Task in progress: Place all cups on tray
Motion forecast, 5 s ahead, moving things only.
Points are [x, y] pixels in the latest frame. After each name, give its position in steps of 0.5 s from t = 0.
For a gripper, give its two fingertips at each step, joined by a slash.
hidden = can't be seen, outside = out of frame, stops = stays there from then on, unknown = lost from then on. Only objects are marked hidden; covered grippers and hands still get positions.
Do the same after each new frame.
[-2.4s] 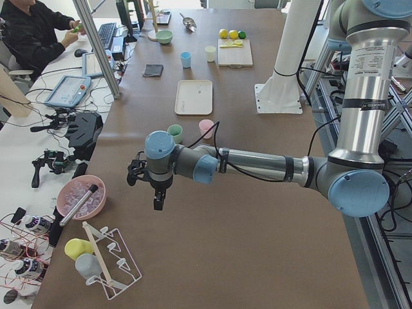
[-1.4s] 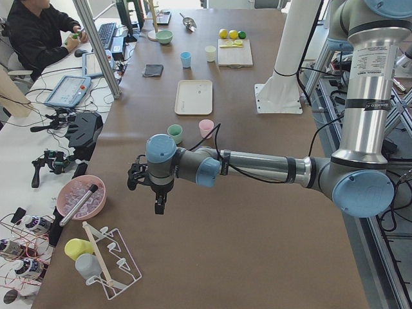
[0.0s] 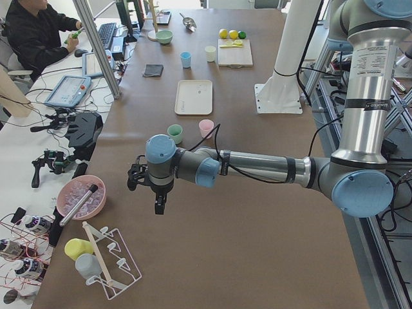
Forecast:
cream cup: [210, 53] [210, 53] [210, 53] [210, 53] [210, 53] [210, 53] [210, 53] [210, 53] [209, 54] [203, 55] [198, 56]
robot's left gripper: [161, 211]/[165, 189] [160, 210]/[164, 188] [158, 206]/[163, 185] [153, 197]/[158, 177] [149, 185]/[156, 166] [146, 181]/[154, 163] stops
robot's right gripper: [203, 8]/[204, 3] [203, 8]/[204, 3] [201, 8]/[202, 3] [196, 14]/[196, 9] [199, 24]/[198, 20] [205, 44]/[203, 38] [208, 51]/[207, 45] [210, 52]/[208, 47] [209, 51]/[208, 50] [206, 48]/[206, 48] [198, 52]/[198, 52]

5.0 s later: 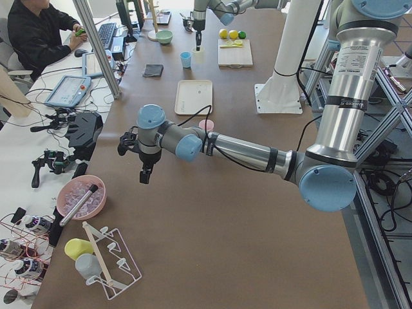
cream cup: [198, 56] [199, 64] [200, 72] [201, 80] [202, 82] hidden hidden hidden hidden [202, 82] hidden
robot's left gripper: [146, 182]/[153, 164] [146, 182]/[153, 164] [144, 180]/[151, 162] [144, 180]/[151, 162] [143, 178]/[150, 160] [147, 160]/[151, 143] [168, 133]/[169, 117] [191, 125]/[190, 112] [200, 130]/[200, 118] [204, 138]/[204, 126] [207, 137]/[208, 128]
robot's right gripper: [198, 52]/[198, 52] [197, 68]/[197, 67] [198, 75]/[198, 74] [201, 77]/[201, 76] [202, 78]/[201, 77] [201, 78]/[201, 73] [196, 71]/[196, 64] [191, 62]/[192, 56] [189, 58]/[190, 52] stops

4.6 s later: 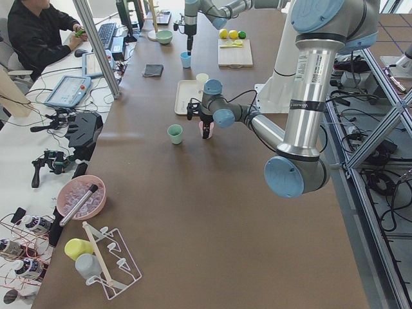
pink cup: [206, 129] [200, 122] [194, 114] [189, 107] [195, 103] [202, 101] stops
robot's left gripper: [204, 138]/[204, 126] [207, 136]/[208, 128] [204, 130]/[204, 130] [189, 112]/[189, 112] [195, 104]/[195, 104] [202, 105]/[202, 105] [203, 106]/[203, 105] [204, 107]/[204, 104] [193, 108]/[195, 97] [185, 110]/[187, 99] [184, 108]/[186, 96]
robot's right gripper: [190, 56]/[191, 50] [190, 55]/[191, 49] [190, 53]/[191, 47] [191, 53]/[192, 47] [191, 53]/[192, 47] [190, 52]/[192, 47] [190, 52]/[192, 46] [190, 52]/[191, 46] [188, 50]/[190, 45] [182, 49]/[183, 42] [185, 56]/[185, 50]

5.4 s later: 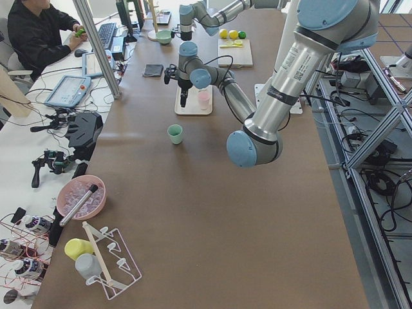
robot's left gripper: [183, 107]/[185, 95] [183, 107]/[185, 95] [182, 106]/[184, 94] [179, 108]/[182, 96] [166, 118]/[171, 105] [158, 128]/[163, 116] [157, 140]/[162, 127] [161, 141]/[166, 128] [167, 143]/[171, 129] [173, 141]/[175, 132] [173, 138]/[174, 135]
robot's right gripper: [187, 59]/[188, 52] [187, 58]/[187, 55] [186, 56]/[186, 55] [182, 53]/[182, 52] [182, 62]/[182, 62] [185, 69]/[185, 68] [186, 70]/[186, 70] stops

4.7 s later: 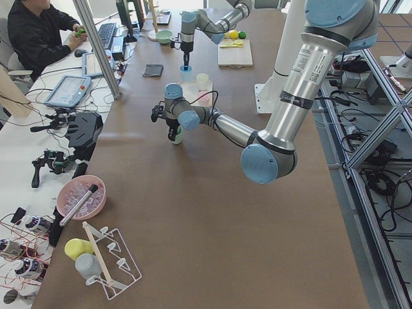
green cup: [175, 134] [174, 131] [173, 129] [172, 124] [173, 115] [173, 107] [176, 101] [182, 102] [187, 103] stops
robot's left gripper: [173, 141]/[175, 134] [172, 136]/[173, 136] [170, 134]/[170, 133] [169, 133]/[170, 133] [169, 130]/[169, 130] [167, 115]/[167, 115] [177, 103]/[177, 102] [186, 103]/[186, 103] [187, 106]/[187, 106] [186, 107]/[186, 106] [176, 108]/[177, 97]
robot's right gripper: [186, 71]/[186, 70] [187, 72]/[187, 72] [186, 73]/[186, 73] [186, 77]/[186, 76] [186, 79]/[186, 78] [184, 78]/[184, 72] [178, 67]/[179, 61] [176, 58]/[176, 52] stops

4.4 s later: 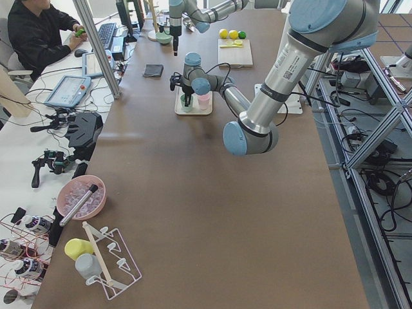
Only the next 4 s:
robot's left gripper: [186, 107]/[186, 106] [180, 107]/[180, 98] [156, 116]/[160, 102] [141, 140]/[145, 124] [144, 172]/[147, 154] [149, 197]/[152, 176] [159, 208]/[161, 186] [162, 208]/[162, 186] [164, 204]/[164, 182]
robot's right gripper: [176, 56]/[177, 51] [177, 56]/[177, 50] [180, 52]/[181, 47] [181, 41]/[182, 35] [187, 27]/[187, 21] [195, 12]/[195, 6] [200, 3]/outside stops

